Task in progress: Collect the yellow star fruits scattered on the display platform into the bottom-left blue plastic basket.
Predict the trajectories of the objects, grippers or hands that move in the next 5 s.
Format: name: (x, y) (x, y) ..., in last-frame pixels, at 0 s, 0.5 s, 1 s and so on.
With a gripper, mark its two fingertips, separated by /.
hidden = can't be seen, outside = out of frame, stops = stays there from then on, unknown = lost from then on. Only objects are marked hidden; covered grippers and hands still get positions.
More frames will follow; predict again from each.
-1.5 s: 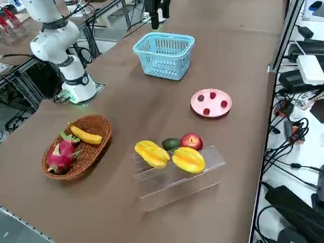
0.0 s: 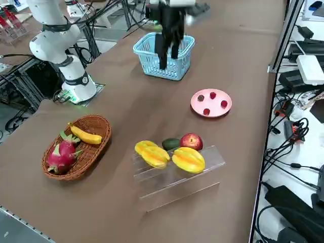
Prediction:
gripper: (163, 71)/(175, 61) (164, 115)/(175, 100) (168, 143)/(180, 124) (172, 159)/(183, 138) (175, 163)/(186, 140) (180, 165)/(191, 142) (182, 167)/(192, 144) (183, 170)/(193, 148) (187, 167)/(193, 152) (189, 162)/(191, 156) (186, 158)/(188, 152)

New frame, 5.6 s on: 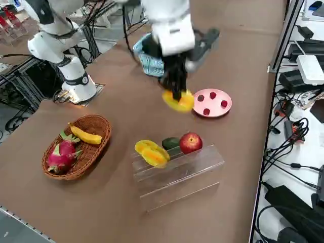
yellow star fruit: (178, 100) (177, 63) (174, 37) (166, 41) (168, 51) (169, 61) stops
gripper: (178, 96)/(182, 92) (181, 44)/(185, 41) (173, 34)/(176, 32) (165, 39)/(168, 37) (162, 40)/(171, 37) (162, 41)/(177, 36) (150, 75)/(166, 67) (141, 115)/(156, 102) (138, 138)/(151, 122) (143, 152)/(157, 133) (146, 157)/(160, 139)

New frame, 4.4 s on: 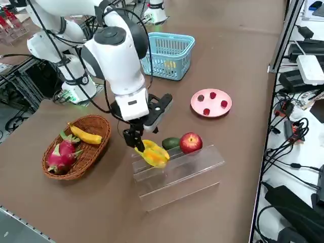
yellow star fruit: (155, 156) (155, 156) (155, 156) (155, 156) (155, 156) (155, 156) (155, 156) (156, 145) (160, 102) (163, 59) (166, 39)
gripper: (141, 151)/(155, 132) (146, 156)/(160, 137) (146, 160)/(160, 142) (148, 161)/(161, 142) (149, 162)/(162, 143) (151, 163)/(163, 146) (157, 158)/(160, 154) (154, 154)/(157, 150) (149, 107)/(152, 103) (165, 52)/(168, 50) (169, 31)/(172, 30)

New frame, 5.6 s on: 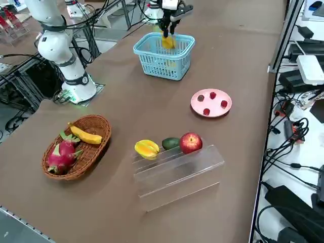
yellow star fruit: (169, 42) (170, 49) (172, 57) (173, 61) stops
gripper: (167, 37)/(172, 34) (164, 41)/(178, 35) (161, 54)/(176, 48) (132, 96)/(148, 83) (131, 139)/(146, 122) (140, 152)/(153, 135) (142, 153)/(155, 136) (136, 155)/(150, 139) (137, 157)/(150, 141) (139, 156)/(151, 141) (140, 155)/(150, 143)

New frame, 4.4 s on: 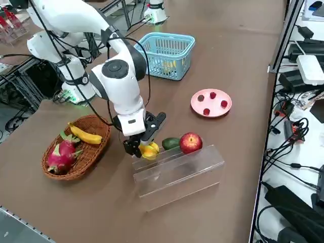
yellow star fruit: (147, 149) (146, 149) (146, 150) (146, 149) (148, 135) (161, 89) (165, 59) (166, 35) (164, 48) (162, 60) (161, 63)
gripper: (138, 156)/(151, 141) (139, 156)/(151, 142) (141, 154)/(149, 145) (144, 151)/(147, 147) (142, 142)/(145, 138) (157, 91)/(160, 89) (169, 46)/(171, 45) (165, 32)/(168, 32) (155, 36)/(163, 35) (158, 30)/(172, 26) (148, 33)/(164, 26)

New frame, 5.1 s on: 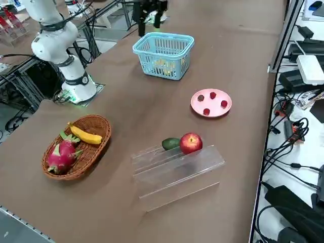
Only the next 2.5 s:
gripper: (142, 36)/(158, 28) (135, 25)/(150, 16) (140, 17)/(154, 8) (137, 11)/(150, 2) (134, 3)/outside (139, 11)/(150, 2)

